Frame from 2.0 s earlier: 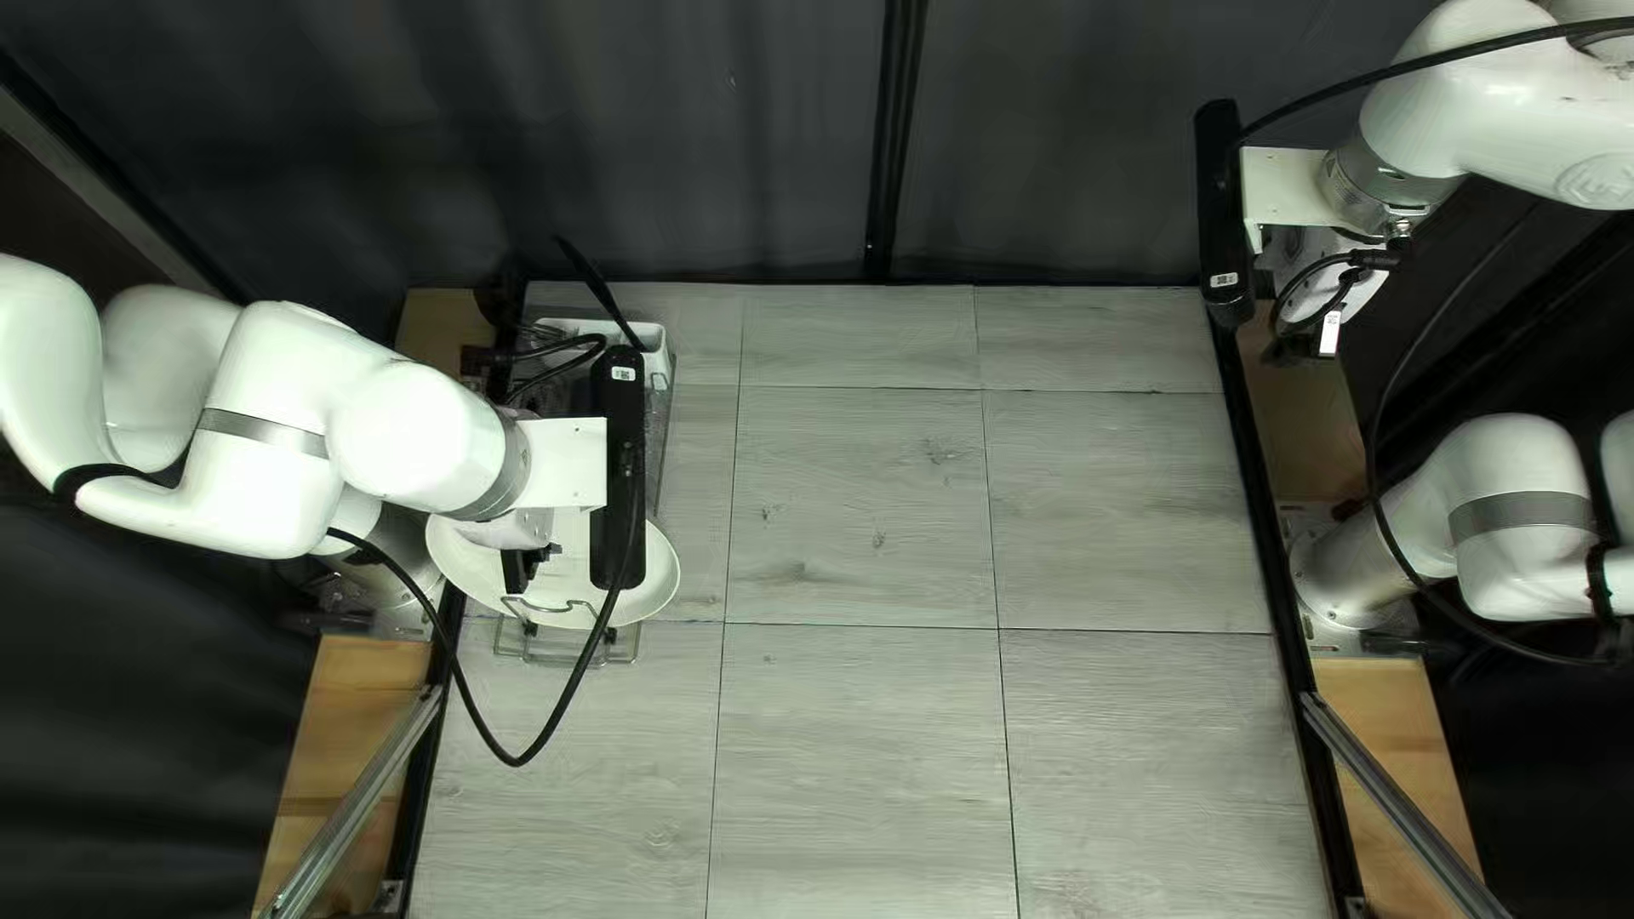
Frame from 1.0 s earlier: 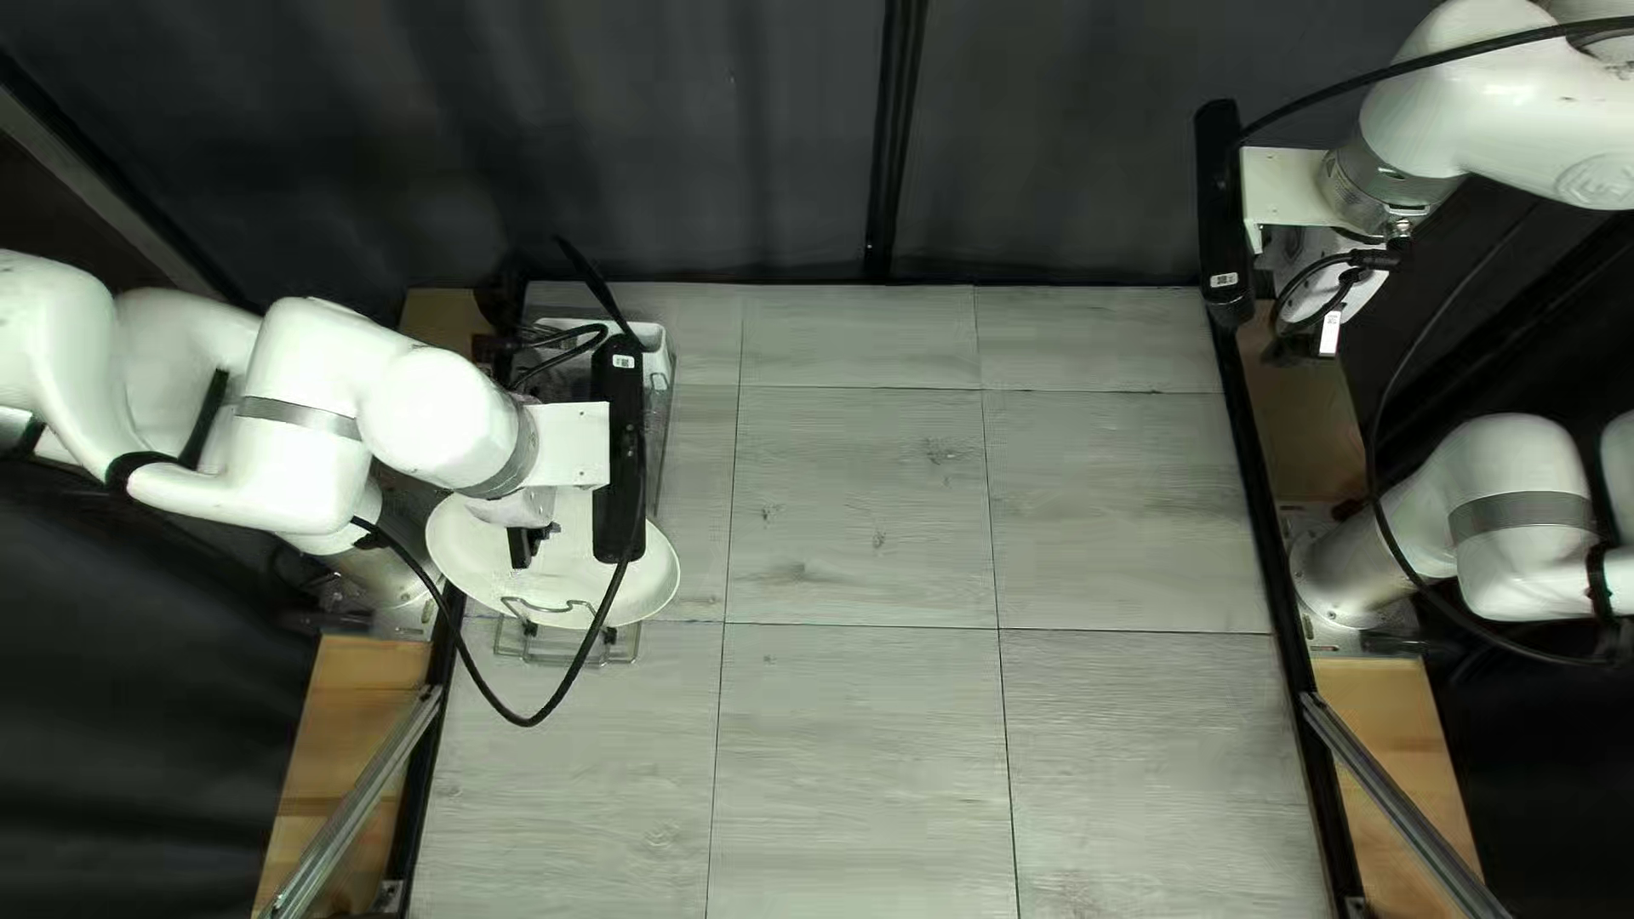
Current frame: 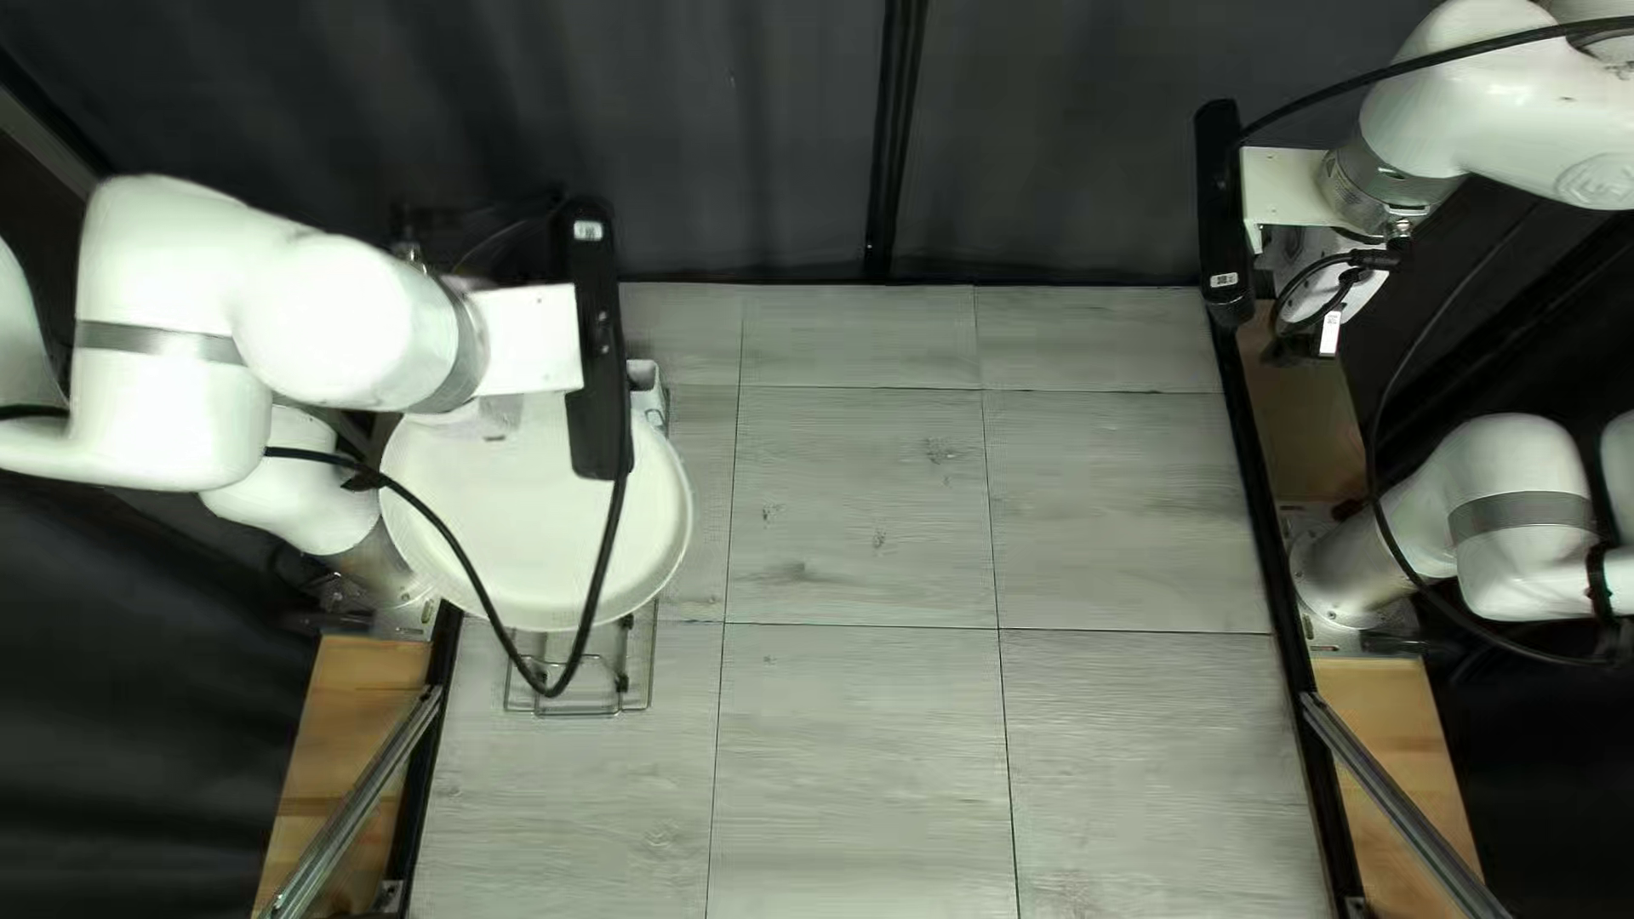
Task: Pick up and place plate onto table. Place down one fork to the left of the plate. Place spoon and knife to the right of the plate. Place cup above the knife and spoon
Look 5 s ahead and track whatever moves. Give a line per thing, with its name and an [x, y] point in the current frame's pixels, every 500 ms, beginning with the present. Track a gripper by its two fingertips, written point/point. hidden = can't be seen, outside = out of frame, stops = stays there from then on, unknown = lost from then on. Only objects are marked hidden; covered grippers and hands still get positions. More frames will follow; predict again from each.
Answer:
white plate: [536, 500] [733, 535] [801, 573] [851, 565] [877, 566] [891, 578] stops
robot's left gripper: [512, 373]/[512, 373] [729, 414]/[729, 414] [802, 451]/[802, 451] [859, 445]/[859, 445] [883, 455]/[883, 455] [899, 434]/[898, 505] [849, 366]/[846, 441] [661, 244]/[670, 324] [566, 227]/[585, 300] [548, 263]/[566, 318] [567, 300]/[567, 300]

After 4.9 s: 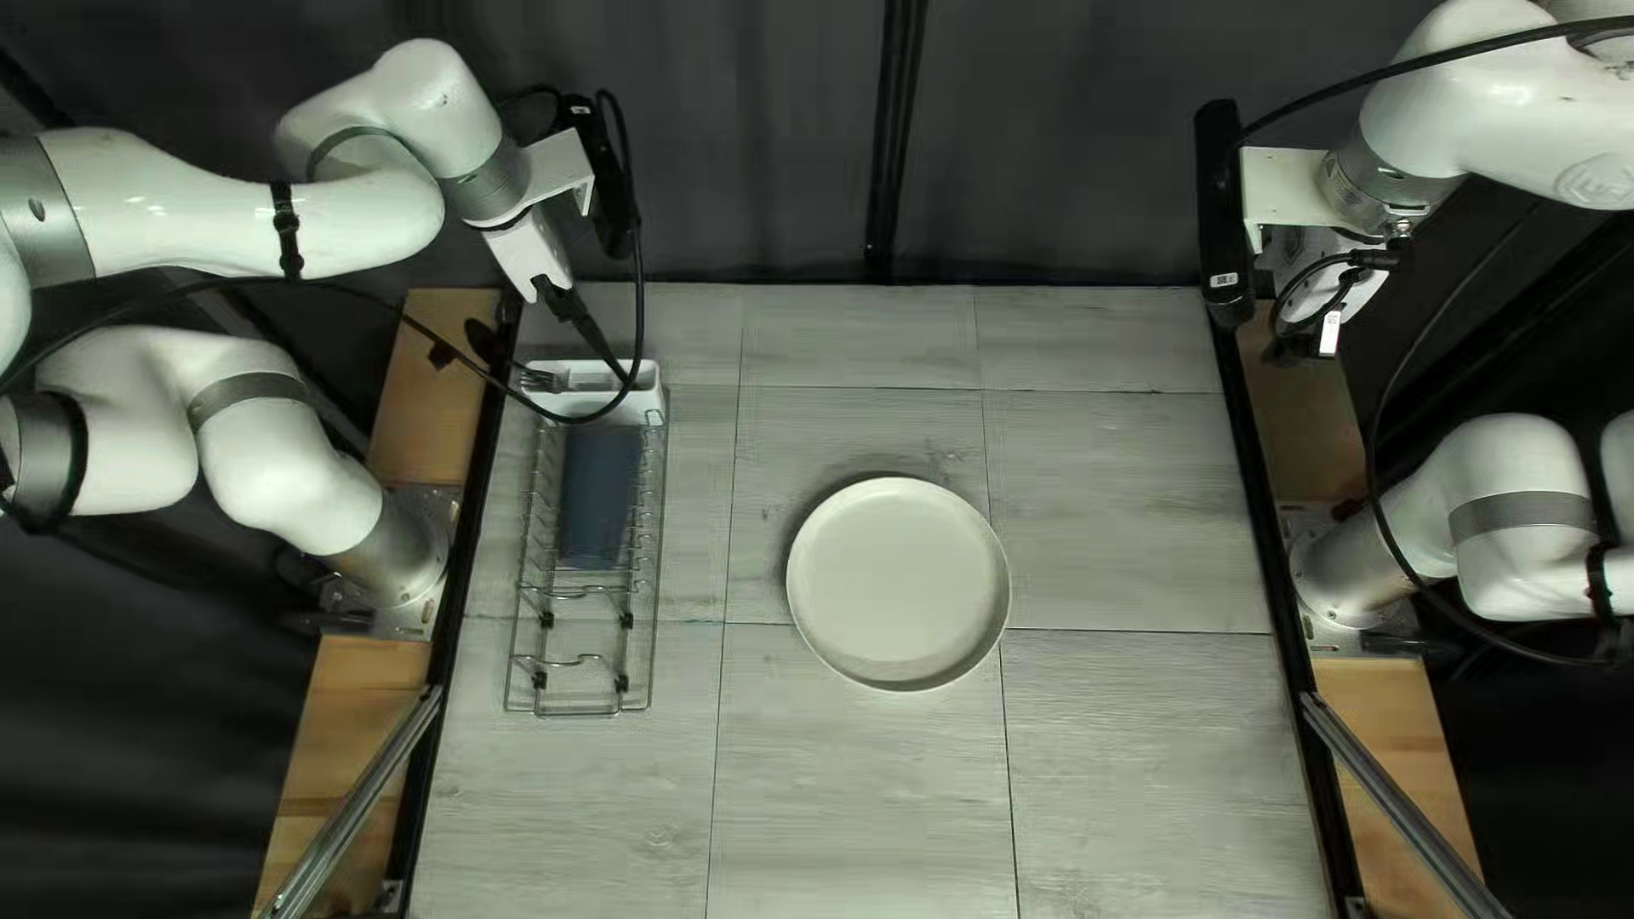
black knife: [590, 329] [577, 324] [567, 357] [567, 360] [567, 360] [567, 362] [573, 361] [579, 316] [695, 392] [810, 521] [814, 528]
robot's left gripper: [568, 302]/[568, 302] [559, 286]/[559, 286] [529, 216]/[552, 297] [516, 281]/[537, 361] [525, 309]/[541, 385] [543, 352]/[546, 369] [538, 354]/[538, 354] [520, 300]/[520, 300] [632, 370]/[632, 370] [749, 508]/[749, 508] [753, 512]/[753, 512]

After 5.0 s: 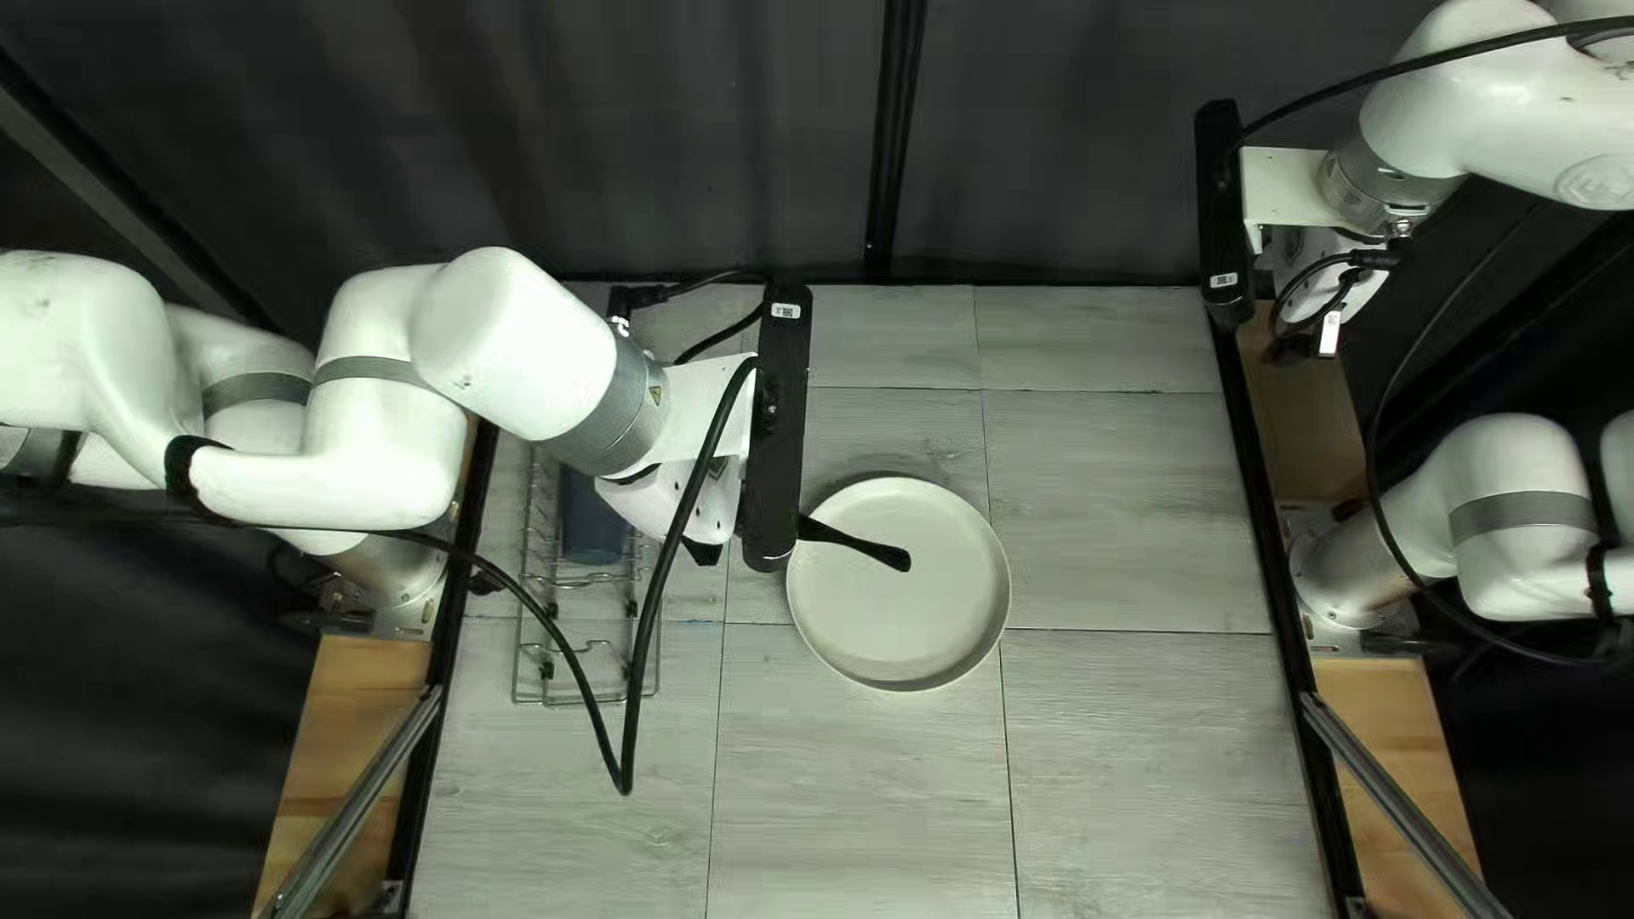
black knife: [814, 528] [814, 528] [814, 528] [814, 528] [814, 528] [814, 528] [814, 528] [839, 528] [871, 528] [966, 517] [1009, 511]
robot's left gripper: [753, 512]/[753, 512] [753, 512]/[753, 512] [753, 512]/[753, 512] [753, 512]/[753, 512] [753, 512]/[753, 512] [753, 512]/[753, 512] [753, 512]/[753, 512] [753, 512]/[753, 512] [751, 454]/[741, 564] stops
robot's right gripper: [1277, 353]/[1269, 264] [1162, 472]/[1164, 380] [1115, 551]/[1122, 454] [1021, 589]/[1029, 492] [955, 606]/[961, 508] [905, 609]/[910, 512] [883, 605]/[887, 517] [874, 557]/[874, 557] [893, 560]/[893, 560] [1062, 547]/[1062, 547] [1093, 547]/[1093, 547]

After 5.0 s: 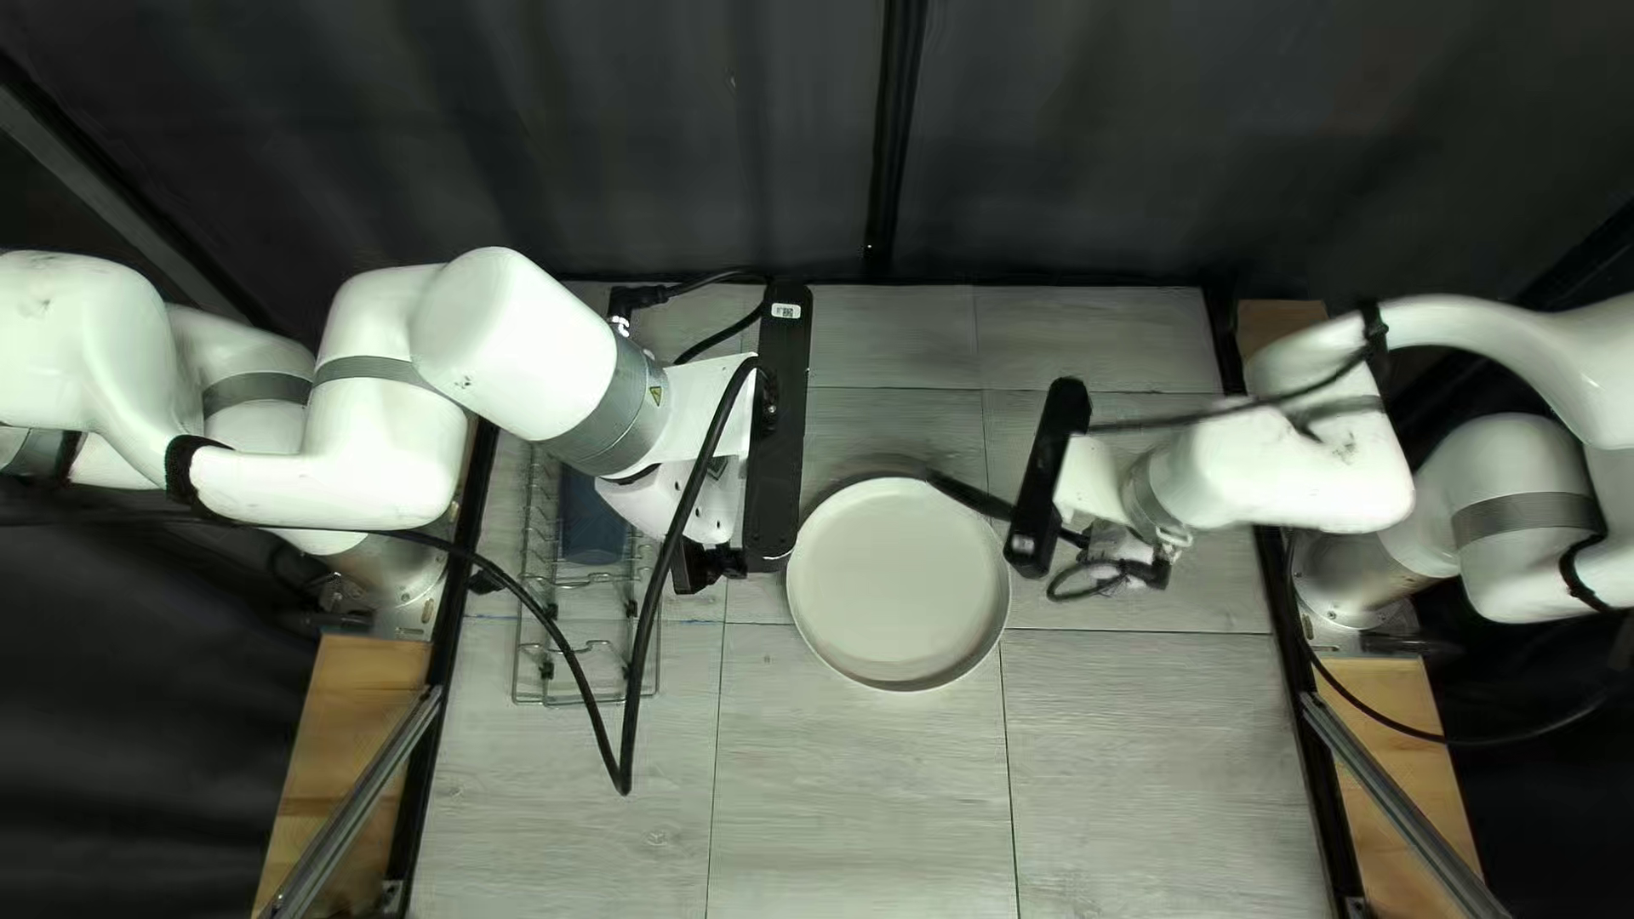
black knife: [1009, 511] [1063, 496] [1095, 511] [1073, 536] [1050, 555] [1034, 557] stops
robot's left gripper: [751, 454]/[741, 564] [751, 454]/[741, 564] [751, 454]/[741, 564] [751, 454]/[741, 564] [751, 454]/[741, 564] [751, 454]/[741, 564] [751, 454]/[741, 564] [751, 454]/[741, 564] [751, 454]/[741, 564] [729, 429]/[715, 536] [627, 359]/[614, 450]
robot's right gripper: [1093, 547]/[1093, 547] [1115, 553]/[1115, 553] [1110, 578]/[1110, 578] [1076, 613]/[1076, 613] [1063, 616]/[1063, 616] [1023, 610]/[1104, 606] [1060, 592]/[1140, 565] [1090, 591]/[1162, 545] [1148, 580]/[1195, 508] [1185, 588]/[1212, 504] [1185, 588]/[1212, 504]

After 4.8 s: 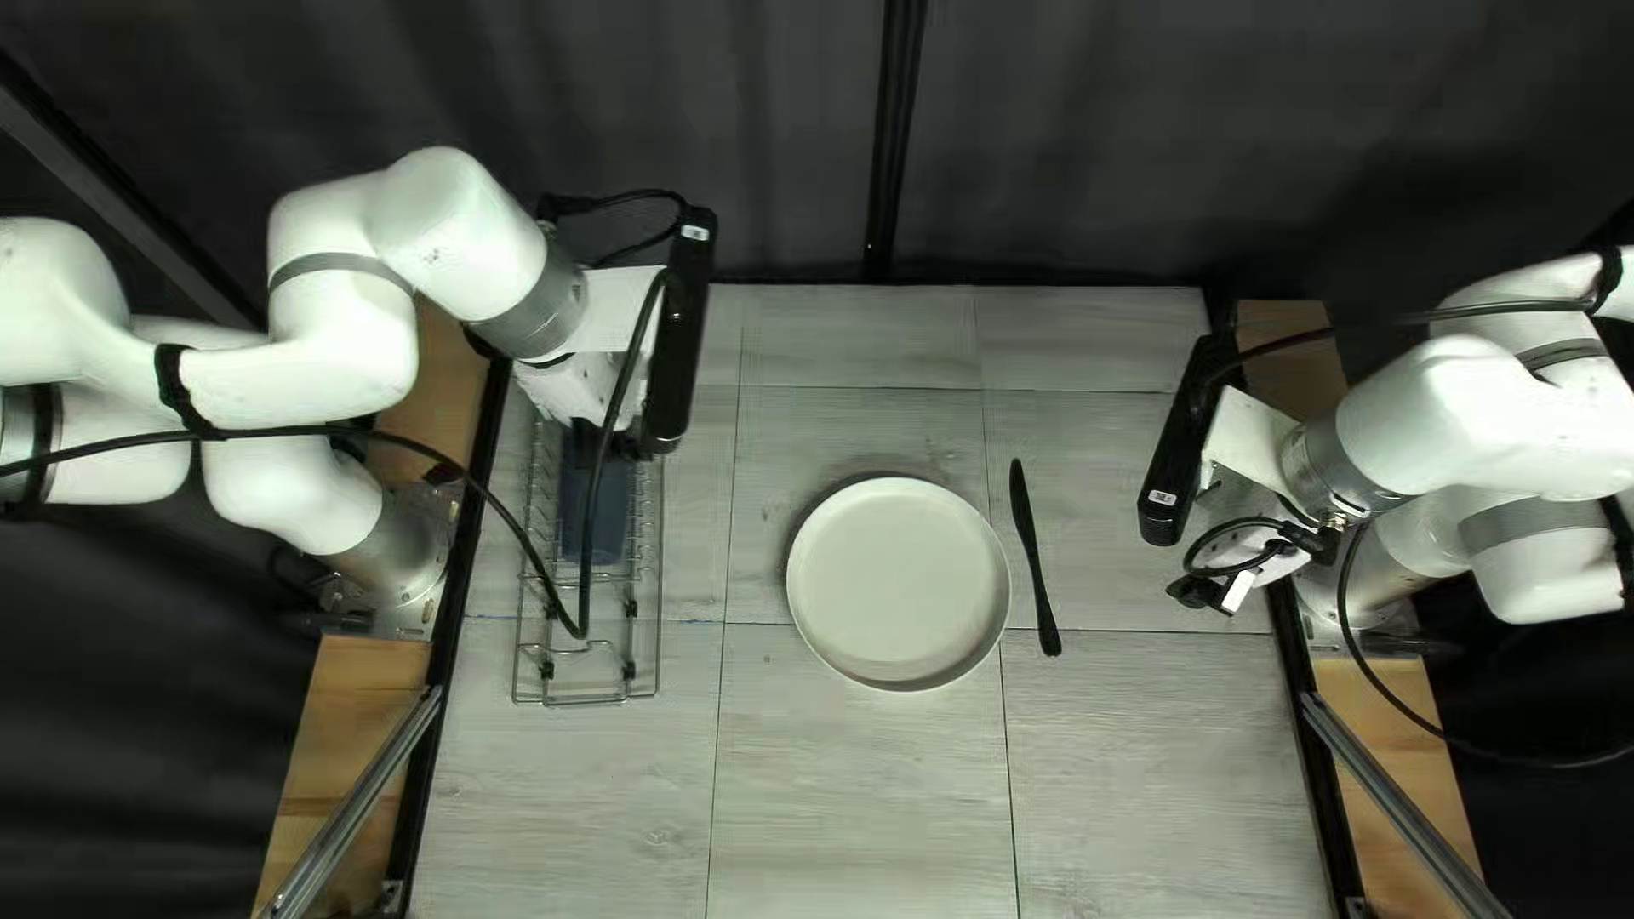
silver fork: hidden hidden [562, 373] [562, 373] [562, 373] [551, 356] [598, 351] [645, 384] [667, 444] [689, 503] [703, 544]
robot's left gripper: [654, 360]/[637, 455] [578, 335]/[583, 421] [535, 332]/[546, 414] [531, 332]/[539, 409] [534, 362]/[534, 362] [523, 344]/[523, 344] [541, 308]/[541, 308] [605, 351]/[605, 351] [639, 455]/[639, 455] [653, 495]/[653, 495] [671, 514]/[671, 514]

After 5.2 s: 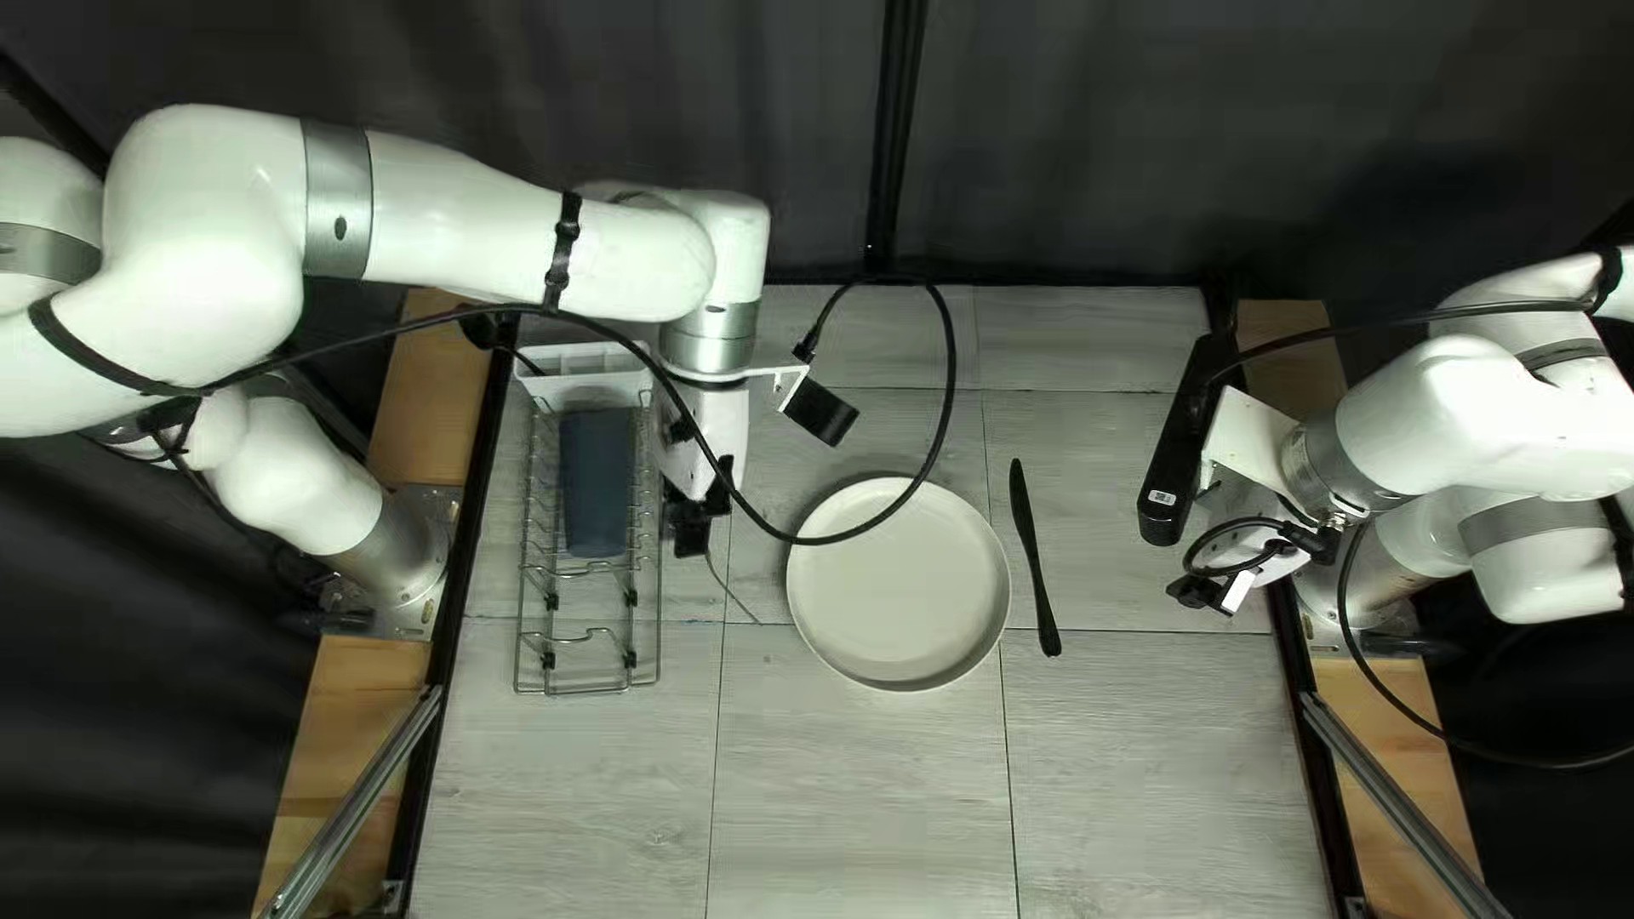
silver fork: [710, 564] [766, 568] [821, 571] [851, 585] [873, 602] [883, 610] stops
robot's left gripper: [684, 536]/[684, 536] [737, 571]/[737, 571] [795, 542]/[795, 542] [808, 520]/[859, 557] [782, 459]/[833, 491] [664, 420]/[723, 455] [582, 341]/[641, 372] [467, 295]/[531, 311] [428, 295]/[494, 305] [429, 293]/[494, 304] [483, 323]/[483, 323]

